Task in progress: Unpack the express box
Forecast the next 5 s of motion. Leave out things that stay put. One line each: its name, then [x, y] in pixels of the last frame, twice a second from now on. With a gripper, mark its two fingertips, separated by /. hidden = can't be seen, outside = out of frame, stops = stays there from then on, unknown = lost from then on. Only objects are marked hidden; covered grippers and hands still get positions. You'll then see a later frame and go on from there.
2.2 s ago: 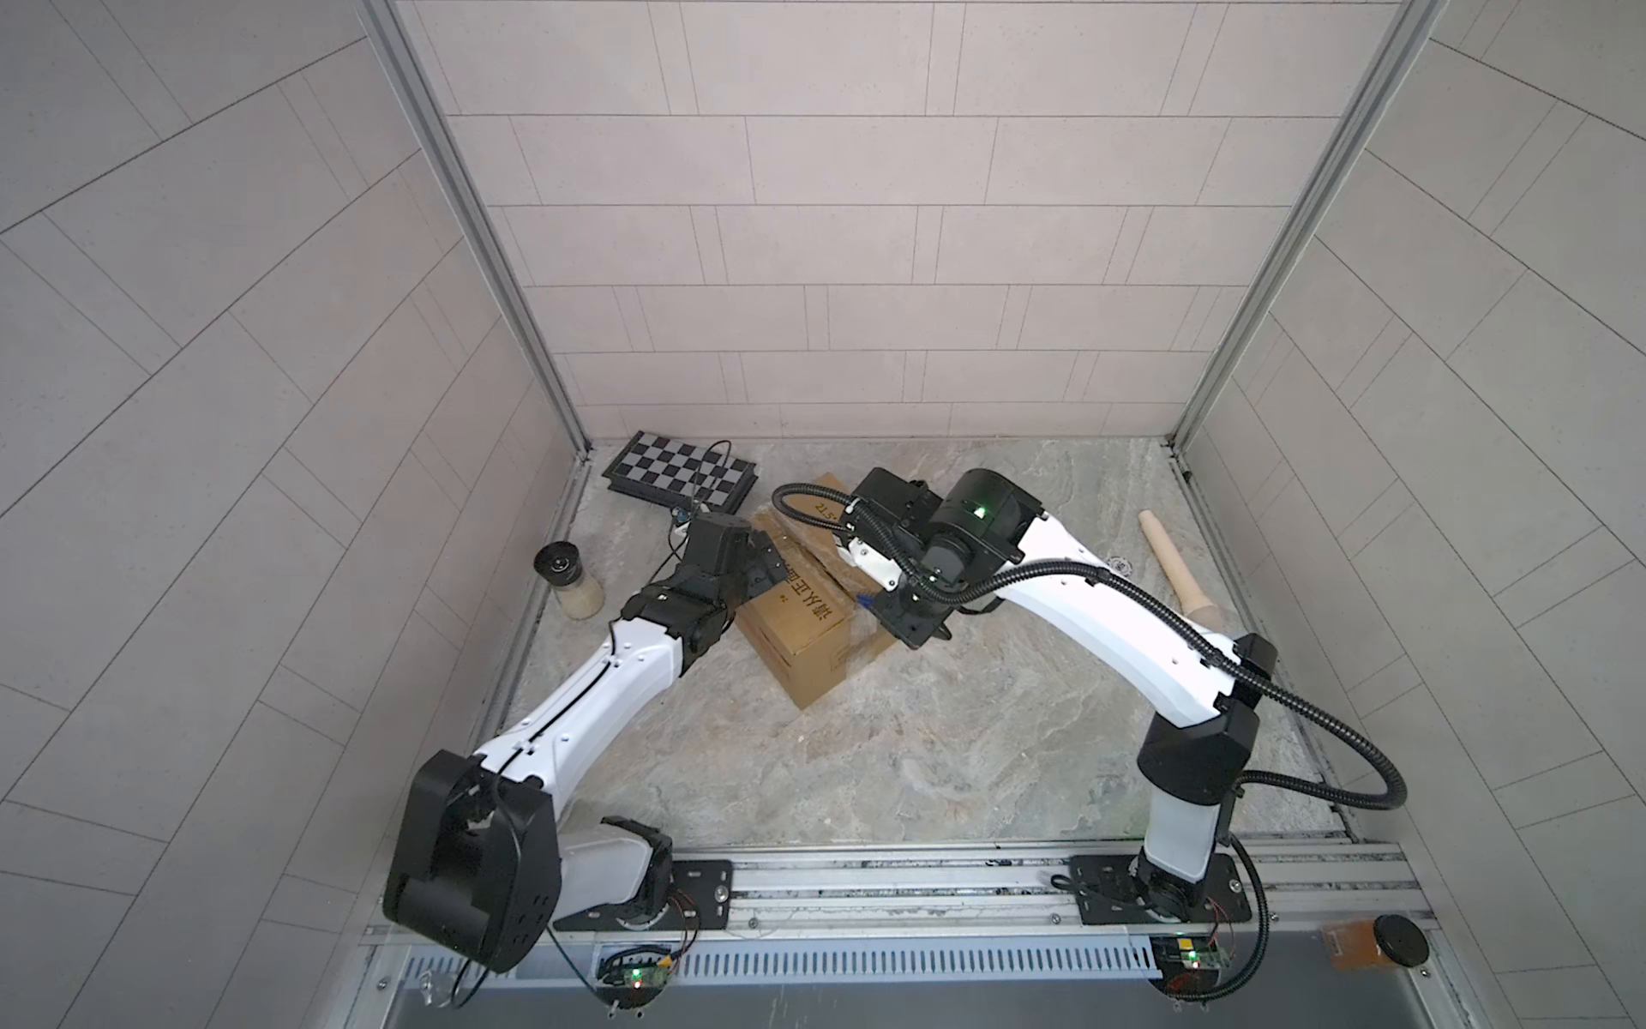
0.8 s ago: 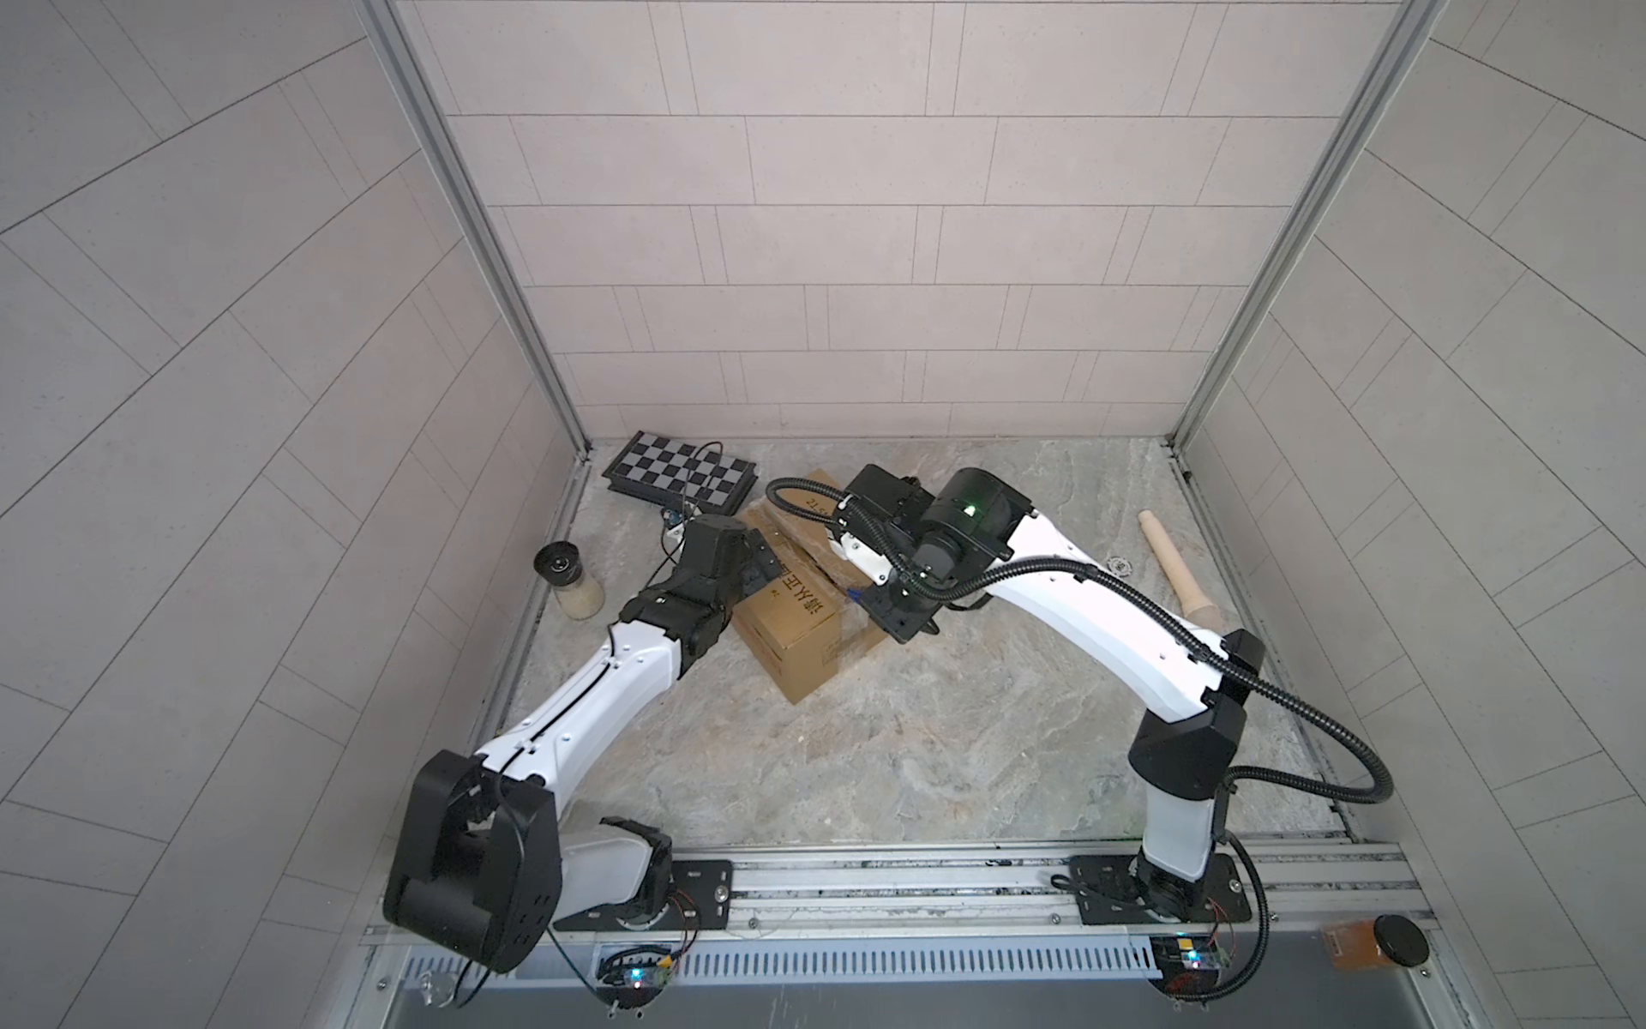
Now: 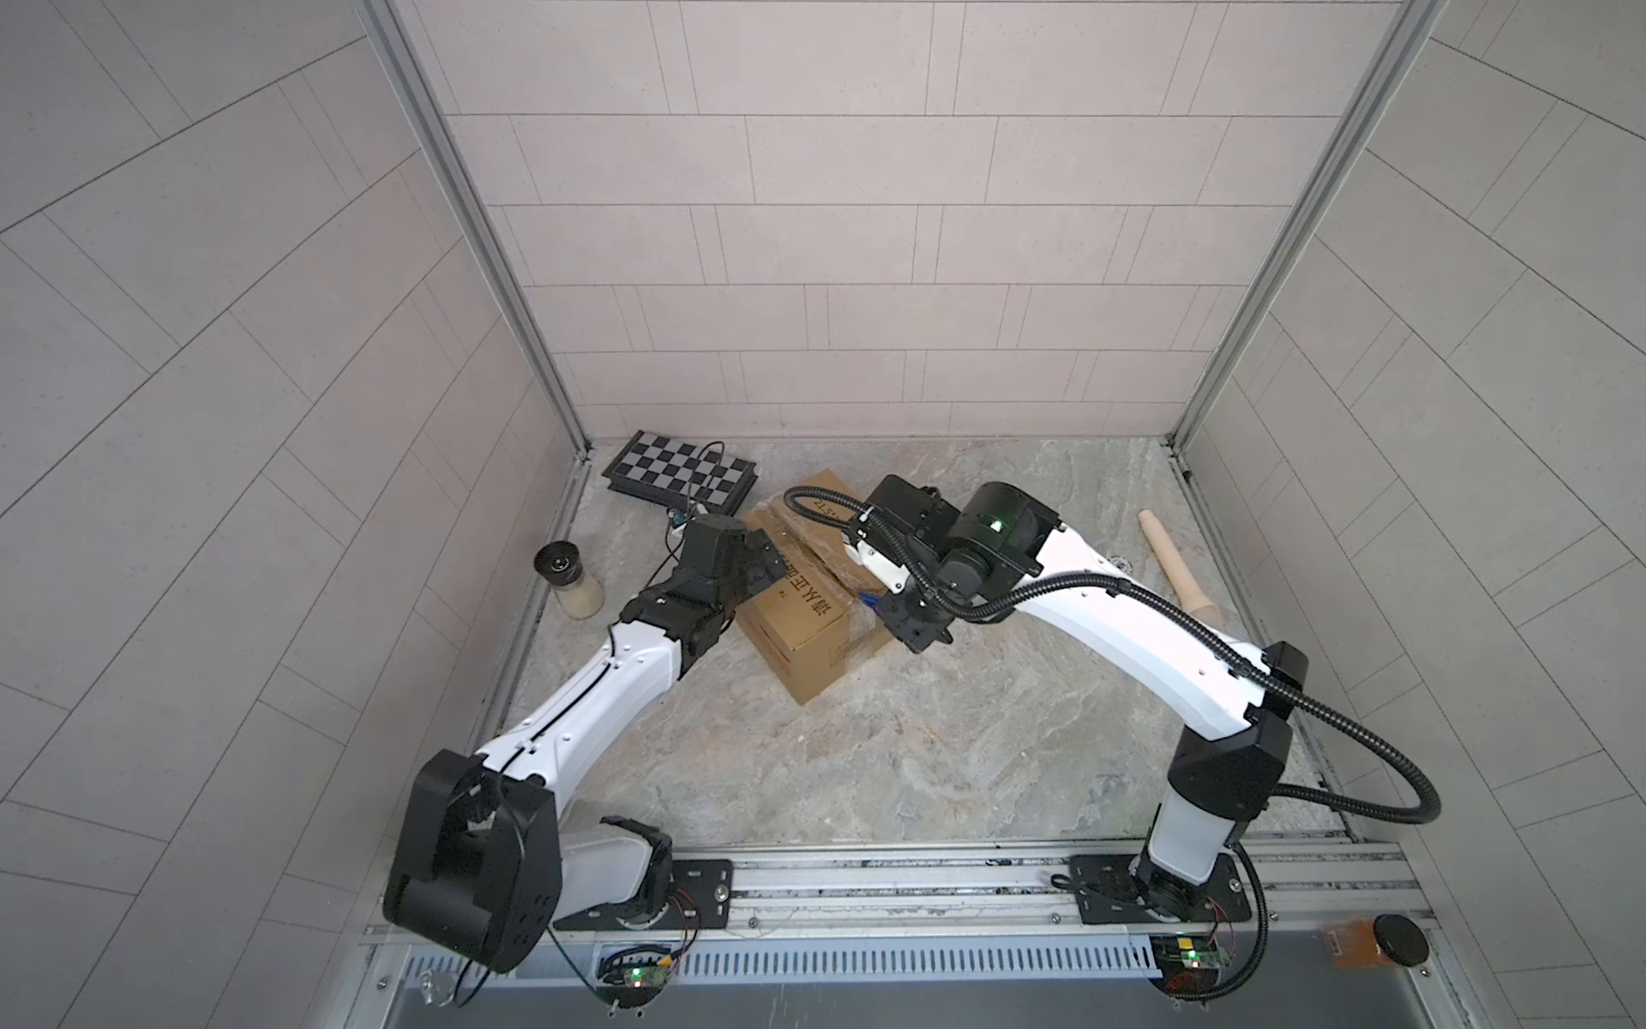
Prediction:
blue utility knife: [885, 610] [868, 597] [862, 592] [902, 596] [930, 590] [934, 574] [940, 560] [960, 540] [950, 511] [909, 512] [888, 514]
left gripper: [787, 571]/[769, 535] [781, 584]/[765, 541] [781, 586]/[765, 541] [783, 579]/[768, 540] [786, 583]/[775, 548] [790, 595]/[784, 561] [795, 599]/[796, 566] [801, 571]/[808, 532] [815, 549]/[837, 494] [851, 530]/[881, 479] [860, 509]/[887, 467]
right gripper: [877, 612]/[887, 599] [862, 601]/[873, 588] [856, 597]/[867, 584] [903, 605]/[913, 592] [937, 602]/[948, 589] [944, 589]/[954, 576] [953, 578]/[963, 565] [972, 564]/[983, 551] [958, 540]/[972, 527] [915, 536]/[930, 523] [895, 535]/[910, 522]

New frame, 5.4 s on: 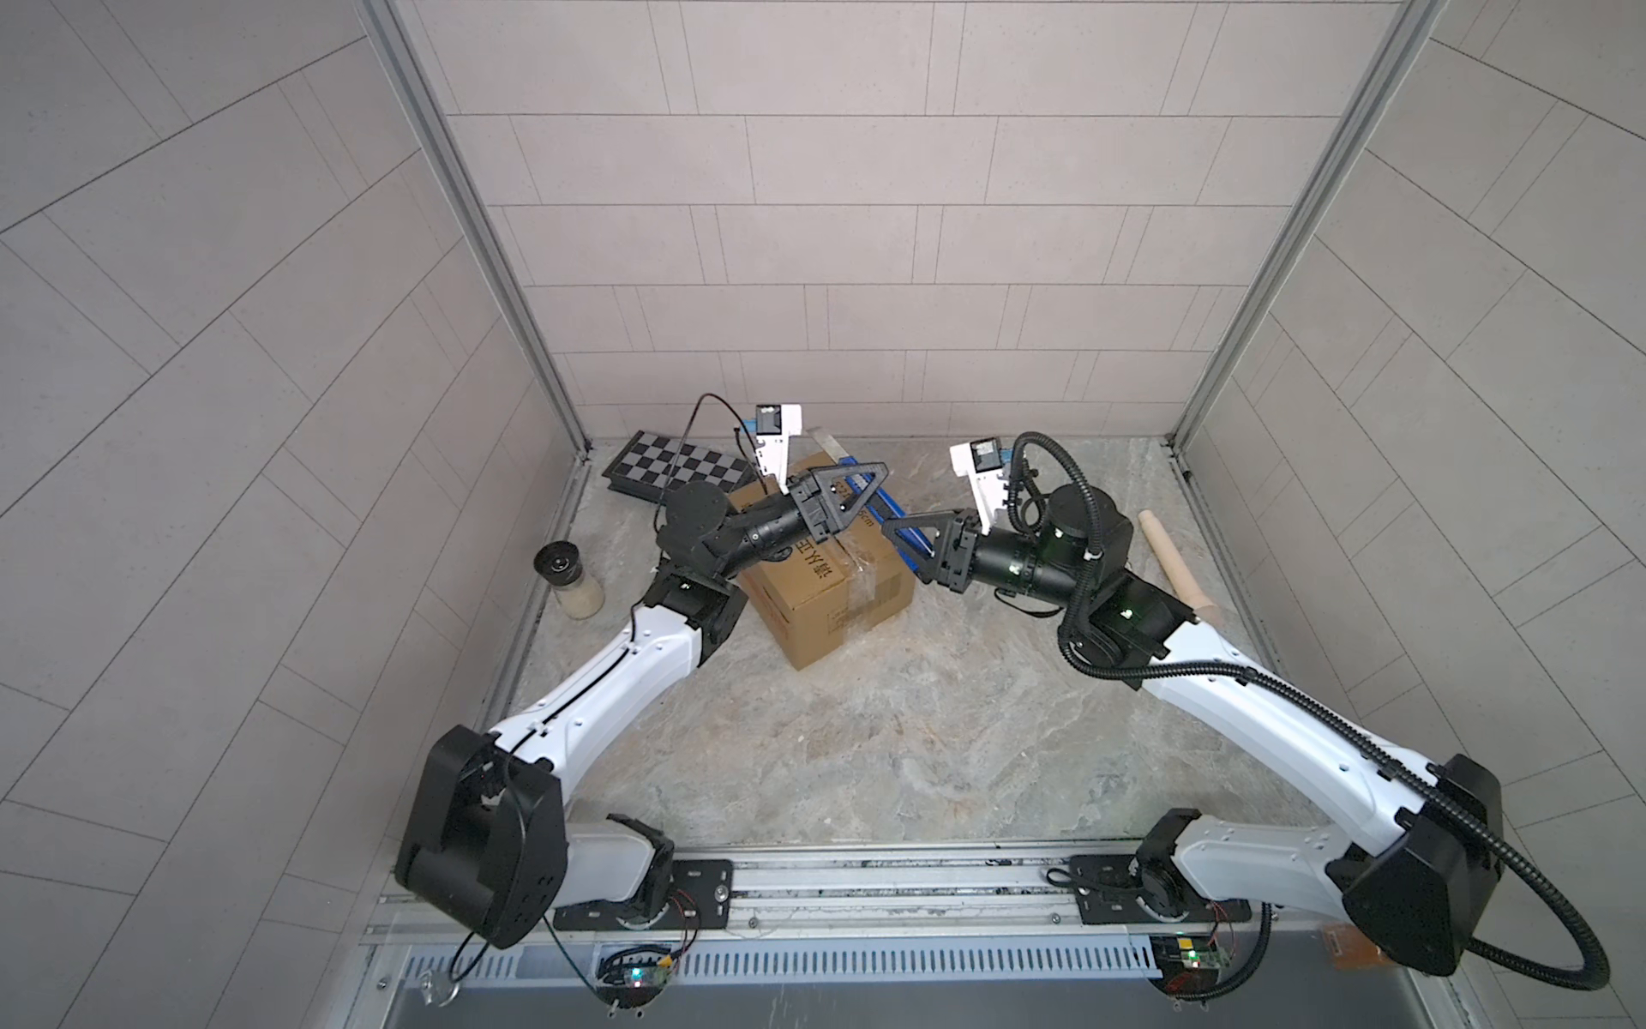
blue utility knife: [880, 509] [877, 495] [877, 481] [875, 475] [871, 472] [869, 471] [901, 473] [984, 509] [973, 596] [967, 604] [958, 610]
left gripper: [862, 504]/[887, 466] [860, 489]/[885, 451] [857, 474]/[880, 438] [853, 466]/[876, 430] [851, 463]/[873, 426] [851, 463]/[872, 424] [845, 477]/[866, 434] [819, 536]/[838, 482] [794, 590]/[801, 542] stops
right gripper: [890, 530]/[905, 517] [894, 527]/[909, 515] [899, 523]/[915, 512] [899, 512]/[914, 501] [896, 503]/[912, 492] [894, 498]/[909, 488] [920, 499]/[936, 490] [995, 537]/[1010, 528] [987, 622]/[999, 611] [983, 629]/[994, 618] [978, 635]/[988, 623]

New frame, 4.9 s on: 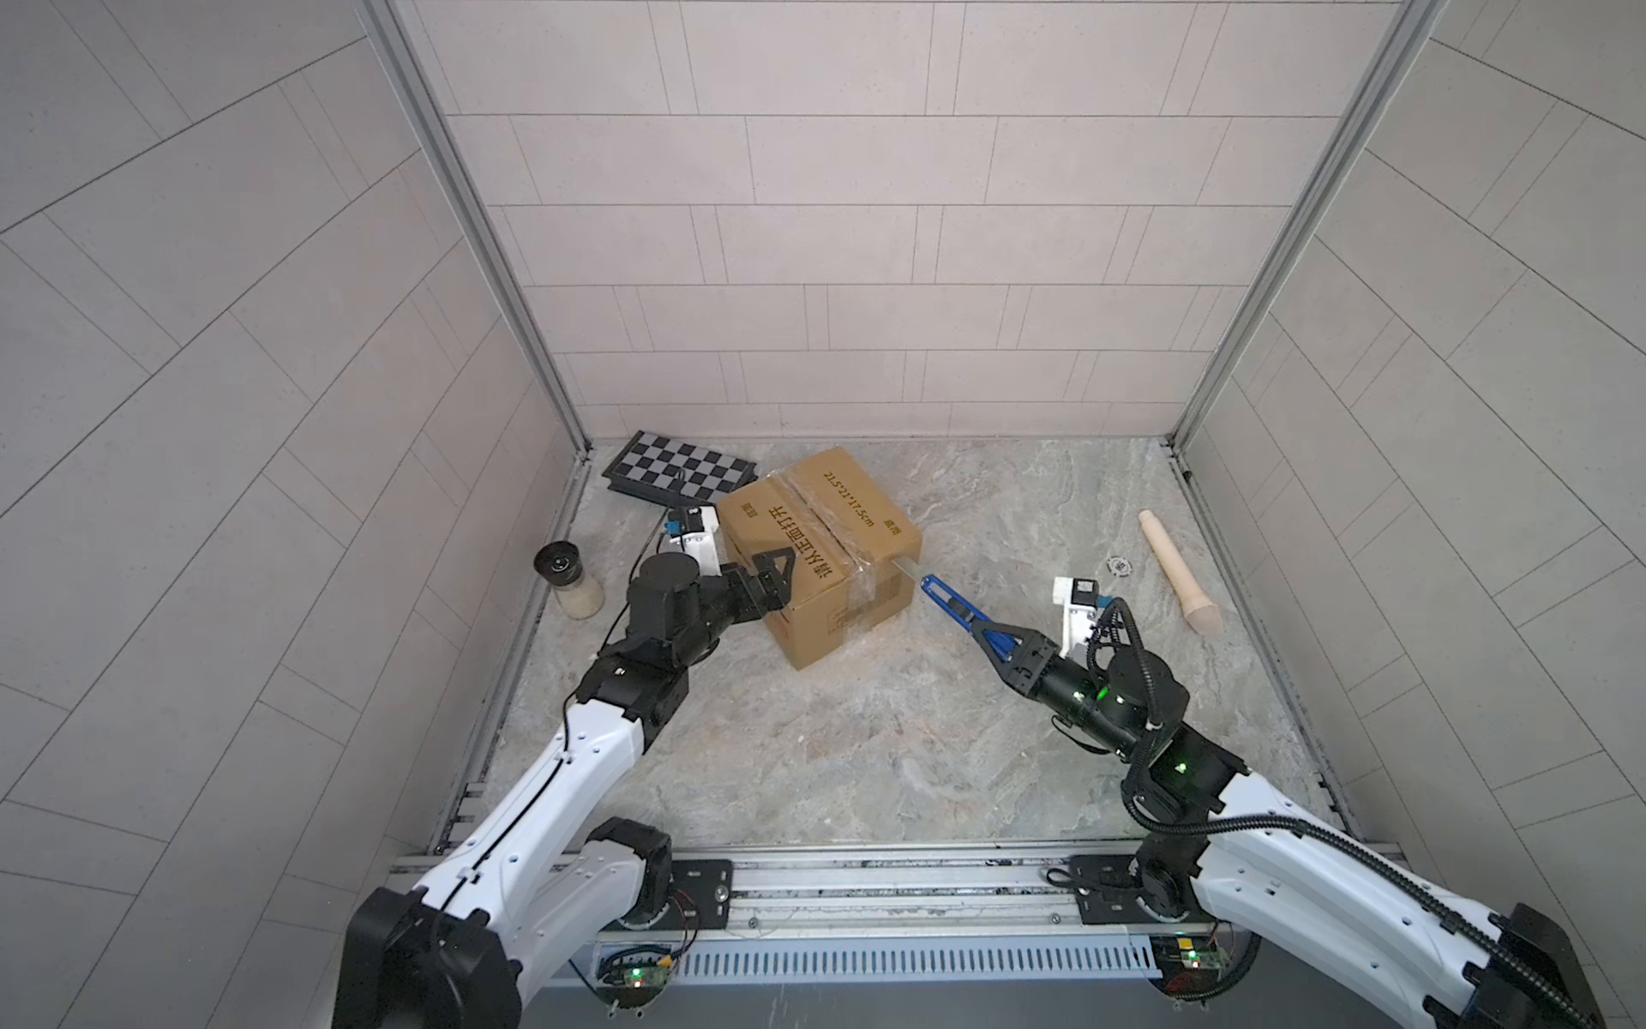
brown cardboard box: [820, 553] [820, 553] [820, 553] [826, 556] [838, 587] stops
blue utility knife: [962, 610] [952, 572] [946, 520] [929, 527] [949, 561] [1019, 589] [1003, 651] [977, 674] stops
left gripper: [787, 599]/[795, 551] [790, 593]/[797, 546] [795, 584]/[800, 540] [797, 594]/[802, 551] [805, 638]/[813, 592] stops
right gripper: [980, 635]/[990, 623] [970, 594]/[980, 581] [959, 538]/[970, 525] [944, 545]/[954, 533] [964, 581]/[975, 569] [1031, 612]/[1042, 602] [1024, 677]/[1034, 664] [1000, 697]/[1011, 684] stops

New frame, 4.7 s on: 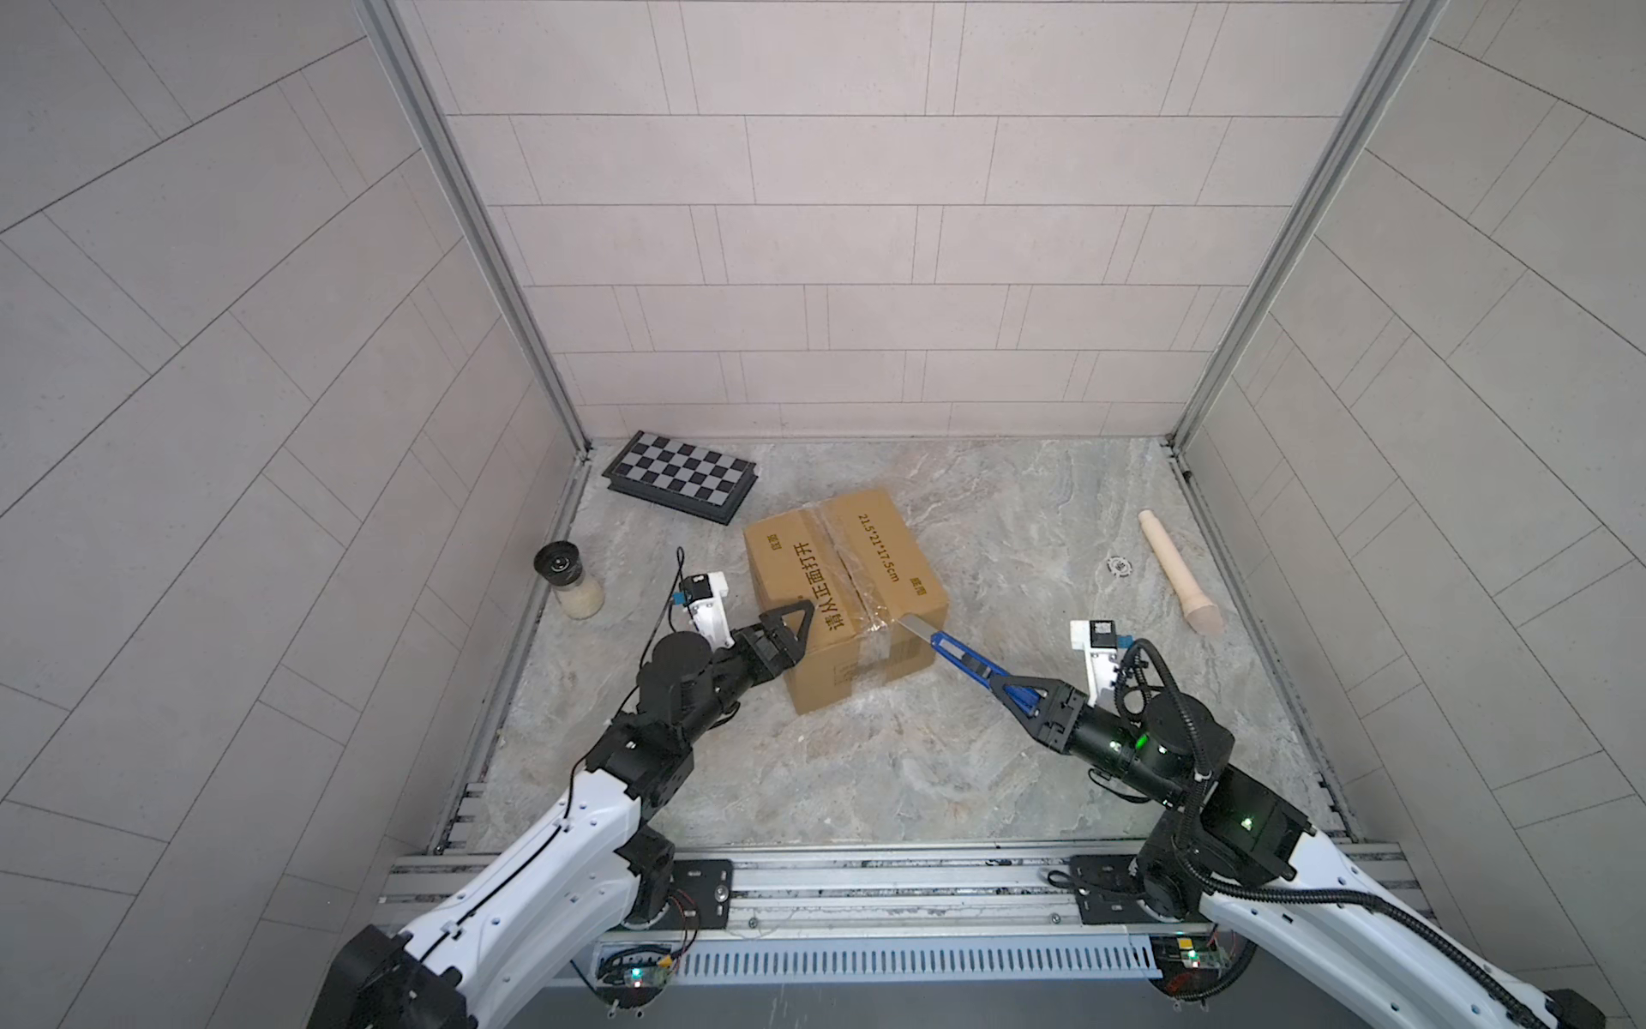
left gripper: [805, 651]/[813, 602] [805, 650]/[813, 601] [805, 649]/[813, 600] [805, 648]/[813, 599] [805, 646]/[813, 597] [805, 646]/[813, 597] [805, 645]/[814, 596] [806, 643]/[816, 594] [808, 643]/[818, 594] [808, 643]/[818, 594] [777, 581]/[782, 539]

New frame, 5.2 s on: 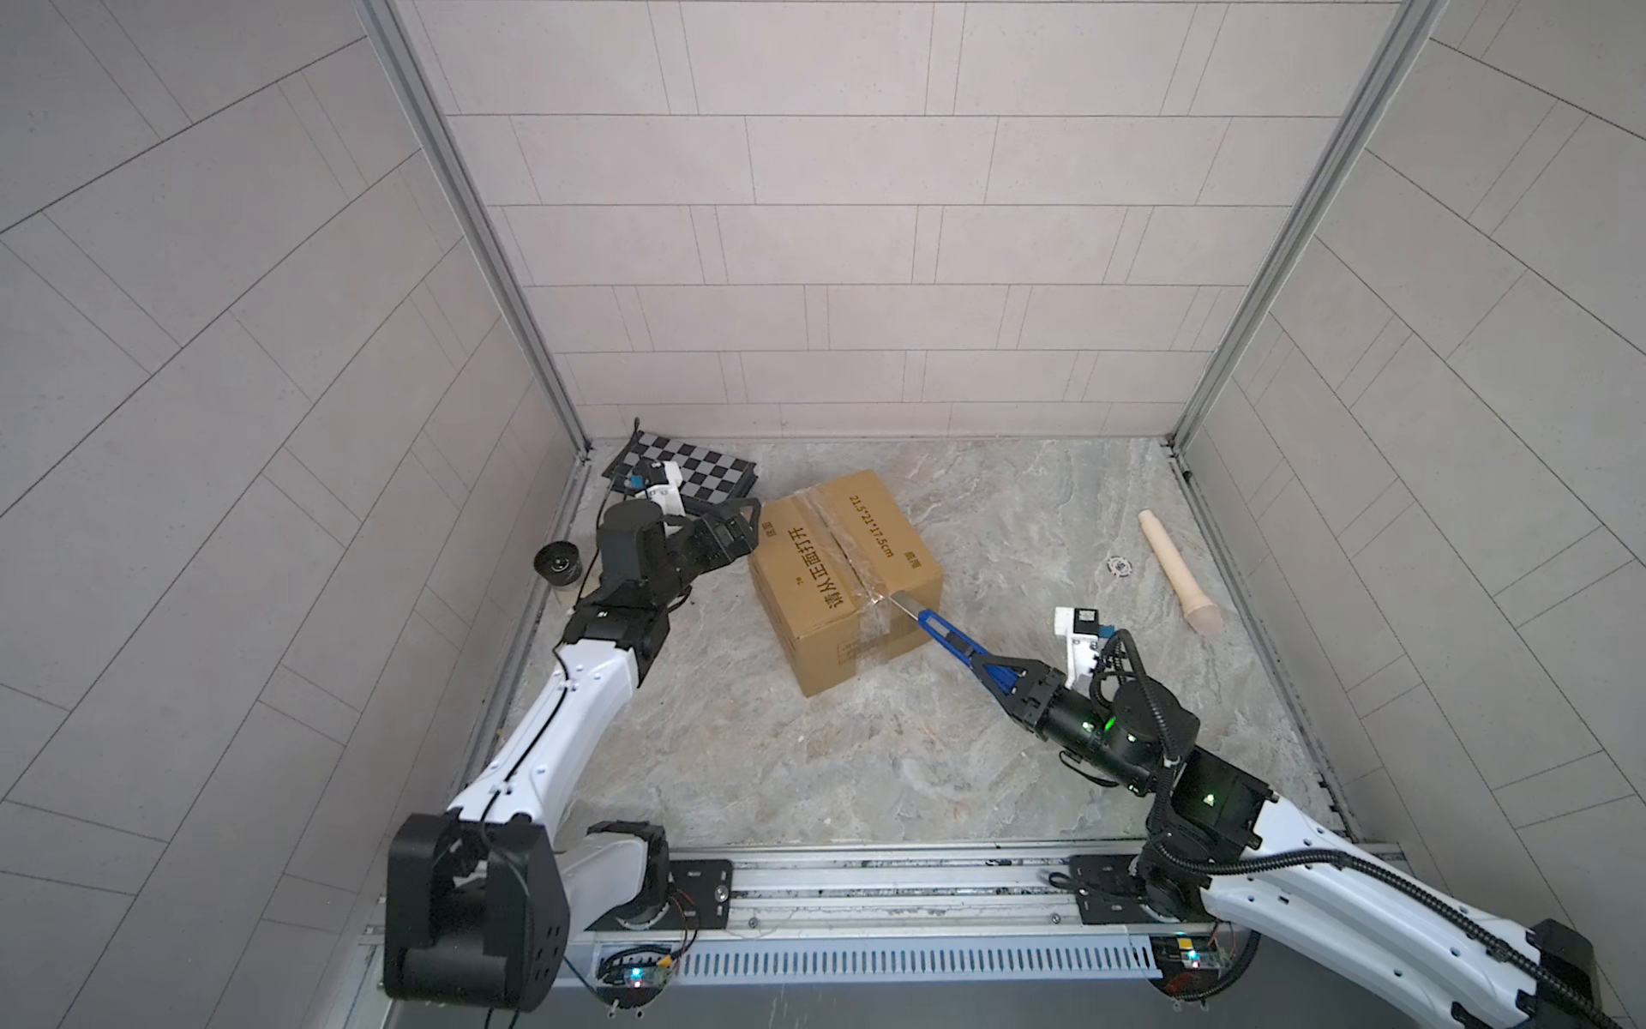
left gripper: [756, 540]/[759, 502] [785, 531]/[793, 494] [787, 536]/[795, 497] [790, 539]/[798, 500] [795, 544]/[802, 504] [799, 549]/[807, 509] [803, 551]/[811, 509] [807, 553]/[815, 511] [809, 556]/[817, 513] [796, 553]/[803, 509] [774, 556]/[779, 509]

